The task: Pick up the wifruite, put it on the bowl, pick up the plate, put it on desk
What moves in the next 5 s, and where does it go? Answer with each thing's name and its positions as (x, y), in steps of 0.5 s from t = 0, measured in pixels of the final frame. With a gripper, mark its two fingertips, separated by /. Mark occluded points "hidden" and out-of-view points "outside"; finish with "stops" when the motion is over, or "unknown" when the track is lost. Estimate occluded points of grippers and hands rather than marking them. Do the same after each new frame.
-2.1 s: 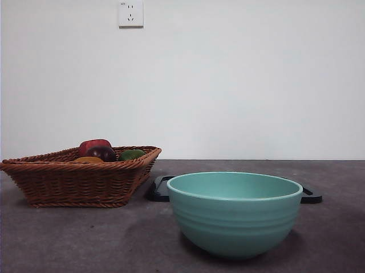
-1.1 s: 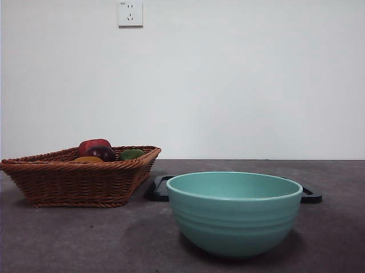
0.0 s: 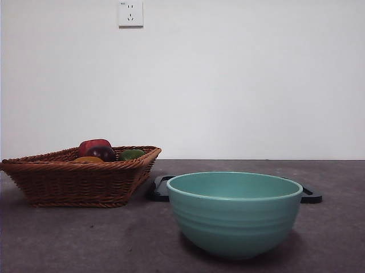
left gripper: outside outside outside outside outside outside (7, 73)/(36, 36) (38, 97)/(98, 75) (55, 153)/(111, 144) (60, 178)/(111, 174) (60, 172)/(102, 171)

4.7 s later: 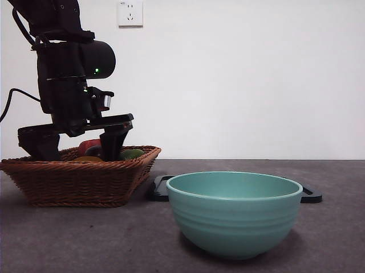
orange fruit: (87, 172) (79, 163) (89, 102) (159, 62) (210, 153) (228, 196) (231, 212) stops
left gripper: (59, 182)/(108, 179) (60, 166)/(99, 165) (66, 100)/(114, 108) (130, 62)/(190, 65) (185, 155)/(244, 165) (203, 200)/(262, 209) (204, 210)/(267, 215) (180, 112)/(252, 96) outside outside outside

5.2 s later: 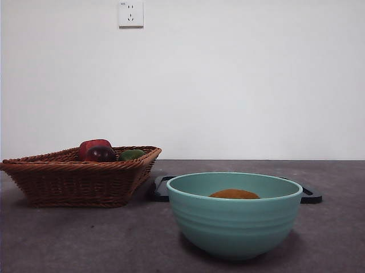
orange fruit: (234, 214) (234, 214) (234, 214) (234, 214) (241, 214) hidden (220, 162) hidden hidden hidden hidden
teal bowl: (234, 214) (234, 214) (234, 214) (234, 214) (241, 205) (232, 153) (220, 163) (220, 171) stops
right gripper: outside (265, 51)/(322, 103) (268, 171)/(338, 185) (283, 209)/(326, 216) (284, 194)/(292, 193) (266, 140)/(272, 140) (246, 151)/(256, 151) (239, 143)/(274, 144) outside outside outside

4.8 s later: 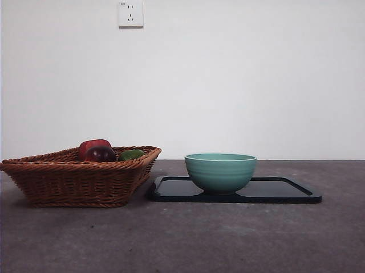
orange fruit: hidden hidden hidden hidden hidden hidden hidden hidden (219, 170) (220, 169) (219, 111)
left gripper: outside outside outside (139, 57)/(212, 32) (163, 90)/(227, 76) (190, 127)/(246, 122) (198, 146)/(250, 146) (200, 158)/(248, 158) (201, 169)/(243, 169) (204, 171)/(236, 171) (204, 113)/(236, 114)

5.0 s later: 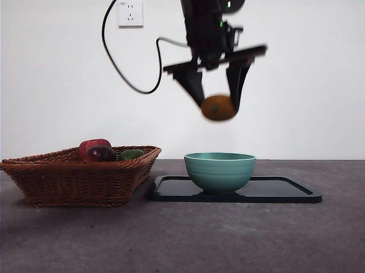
orange fruit: (219, 108) (227, 68) (162, 24) (76, 73) (82, 129) (86, 161) hidden (93, 173) stops
left gripper: (204, 110)/(236, 111) (210, 72)/(246, 70) (141, 23)/(183, 28) (52, 69)/(100, 83) (62, 130)/(105, 136) (67, 171)/(108, 171) (70, 166)/(117, 166) (58, 102)/(115, 96) (36, 38)/(97, 26) outside outside

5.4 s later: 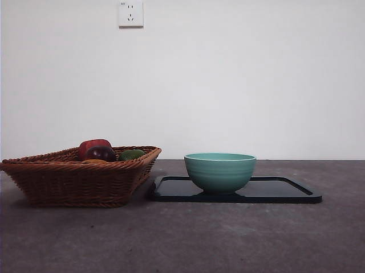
teal bowl: (220, 173) (220, 173) (220, 173) (220, 173) (228, 159) (239, 143) (257, 152) (238, 207) (245, 209) stops
right gripper: outside (243, 72)/(309, 91) (229, 113)/(289, 125) (230, 159)/(275, 165) (249, 151)/(274, 154) (269, 134)/(273, 134) (292, 138)/(298, 138) (275, 188)/(286, 189) (272, 154)/(317, 162) (287, 46)/(356, 68) outside

